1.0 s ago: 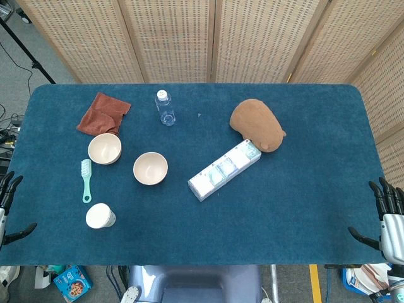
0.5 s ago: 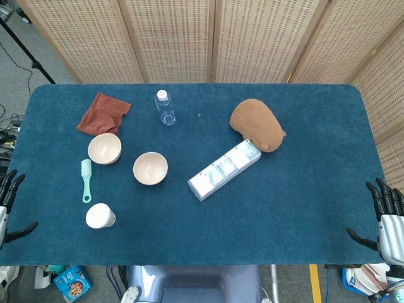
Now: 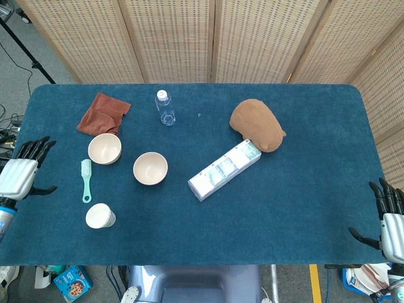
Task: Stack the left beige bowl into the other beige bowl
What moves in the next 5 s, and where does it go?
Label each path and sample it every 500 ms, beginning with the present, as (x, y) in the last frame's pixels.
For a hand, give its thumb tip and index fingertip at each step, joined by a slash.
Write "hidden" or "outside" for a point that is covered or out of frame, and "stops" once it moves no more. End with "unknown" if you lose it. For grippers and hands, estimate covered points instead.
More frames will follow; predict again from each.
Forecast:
beige bowl: (105, 149) (105, 149) (105, 149) (105, 147) (112, 143) (149, 160) (153, 164) (151, 167) stops
left robot hand: (57, 187)/(56, 141) (81, 166)/(85, 145) (96, 164)/(98, 157) (97, 162)/(98, 158) (104, 158)/(104, 156) (136, 174)/(138, 172) (141, 179)/(143, 176) (139, 179)/(143, 172) (134, 183)/(143, 155) (127, 192)/(139, 159) (126, 206)/(142, 174)

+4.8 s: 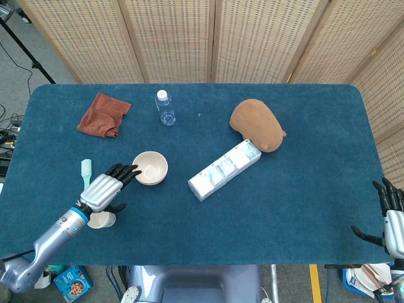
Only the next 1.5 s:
robot's left hand: (130, 188) (134, 195) (134, 196) (128, 184)

